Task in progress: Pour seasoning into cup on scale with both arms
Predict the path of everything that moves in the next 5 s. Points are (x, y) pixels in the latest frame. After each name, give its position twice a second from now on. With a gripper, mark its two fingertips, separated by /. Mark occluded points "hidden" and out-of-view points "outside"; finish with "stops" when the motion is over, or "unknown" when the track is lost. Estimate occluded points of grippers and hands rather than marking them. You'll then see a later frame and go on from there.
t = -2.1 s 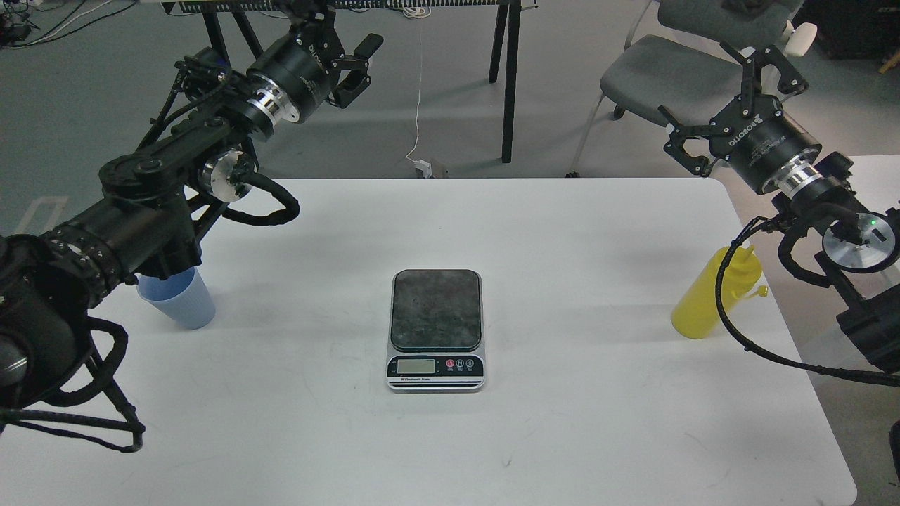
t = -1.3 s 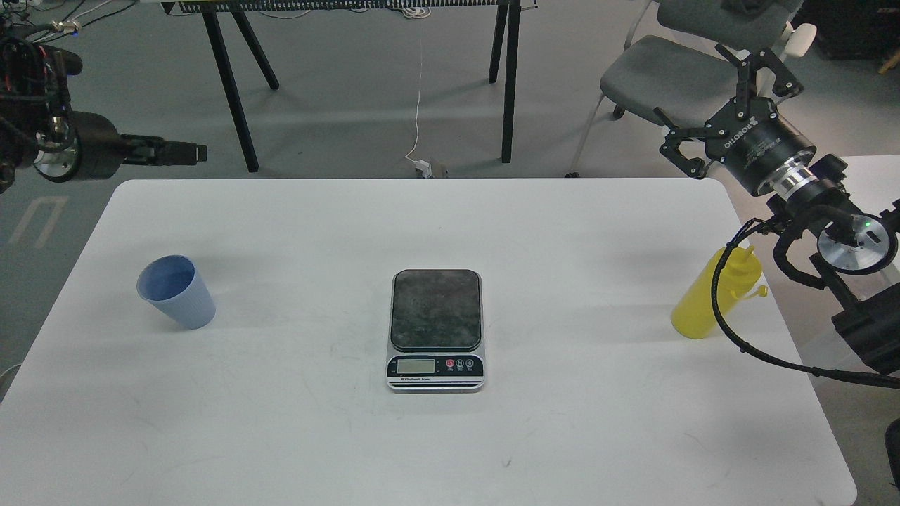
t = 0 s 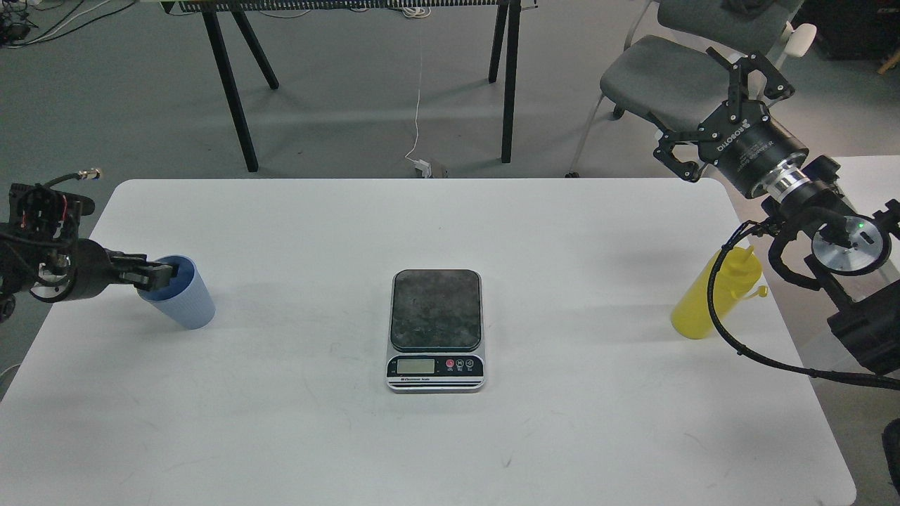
blue plastic cup: (177, 292) (239, 280) (321, 263) (403, 253) (444, 287) (444, 296) stops
robot's left gripper: (170, 269)/(152, 264) (157, 273)/(155, 273) (204, 231)/(201, 230) (398, 228)/(395, 225) (437, 259)/(434, 256) (436, 276)/(426, 265) (451, 205)/(421, 191) outside/(196, 2) (182, 43)/(218, 91) (183, 61)/(218, 109) (190, 81)/(224, 127)
robot's right gripper: (711, 50)/(655, 107) (711, 50)/(655, 107) (713, 48)/(657, 106) (723, 46)/(665, 104) (721, 45)/(663, 103) (718, 46)/(661, 104) (719, 46)/(661, 103) (886, 36)/(801, 85) outside/(896, 290) (836, 338)/(776, 352) (779, 270)/(722, 288)

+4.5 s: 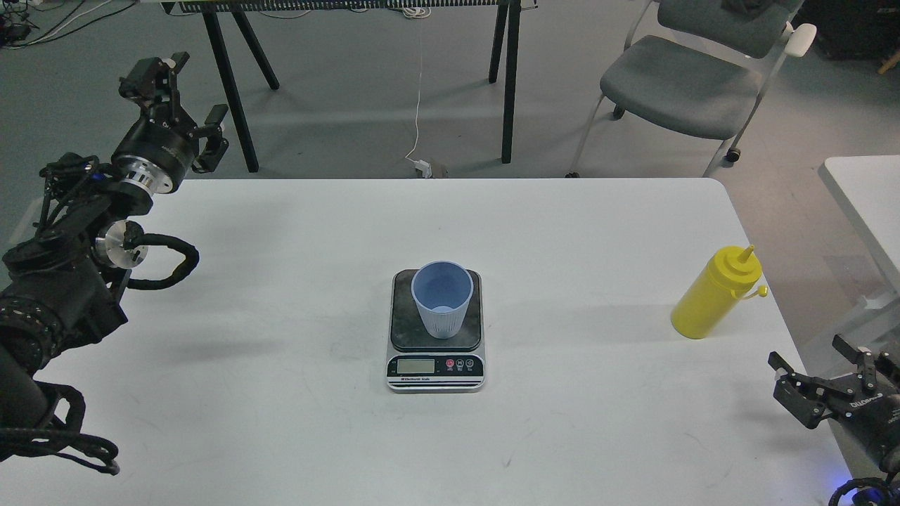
yellow squeeze bottle: (714, 292) (716, 291) (699, 289) (731, 253) (647, 72) (487, 92) (410, 113) (395, 124) (456, 97) (528, 77) (754, 117)
robot's left gripper: (183, 62)/(218, 109) (190, 81)/(224, 127) (181, 90)/(215, 135) (175, 89)/(209, 134) (185, 78)/(219, 124) (200, 71)/(235, 117) (205, 73)/(240, 119) stops
robot's right gripper: (833, 338)/(773, 352) (779, 267)/(721, 286) (702, 270)/(663, 283) (751, 254)/(731, 259) (656, 57)/(646, 77) (397, 140)/(412, 140) (389, 136)/(403, 127) (387, 149)/(401, 137) (391, 159)/(405, 146) (513, 66)/(511, 88) (773, 77)/(746, 88)

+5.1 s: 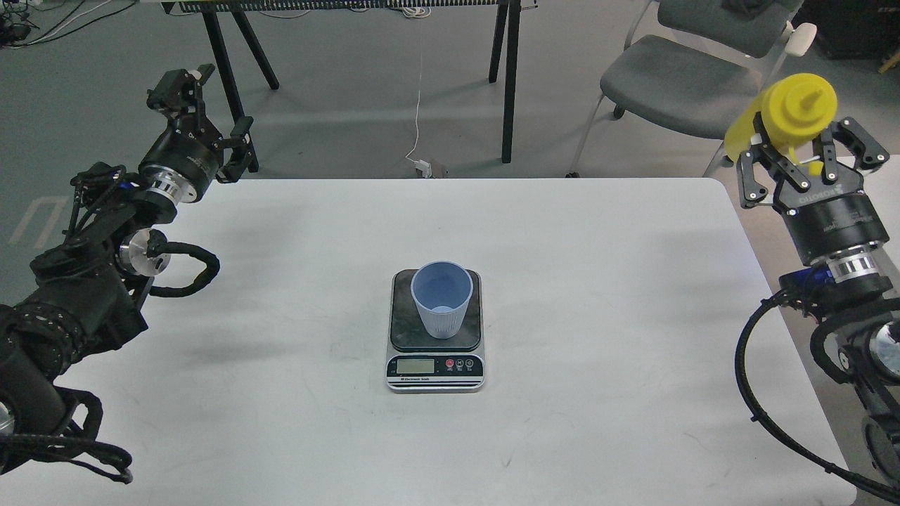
yellow squeeze bottle: (779, 121) (803, 230) (785, 267) (739, 262) (716, 270) (705, 277) (702, 282) (698, 287) stops
robot's left gripper: (210, 72)/(244, 119) (212, 73)/(246, 121) (213, 78)/(247, 125) (223, 76)/(256, 124) (224, 79)/(256, 127) (223, 80)/(256, 128) (224, 80)/(257, 128) (223, 81)/(256, 129) (226, 81)/(259, 129) (225, 82)/(258, 130) (237, 72)/(270, 121)
robot's right gripper: (789, 92)/(760, 102) (827, 210)/(800, 212) (802, 248)/(777, 248) (740, 242)/(718, 240) (730, 255)/(708, 253) (723, 259)/(702, 256) (725, 270)/(691, 266) (738, 269)/(675, 263) (738, 294)/(675, 293) (852, 331)/(784, 357) outside

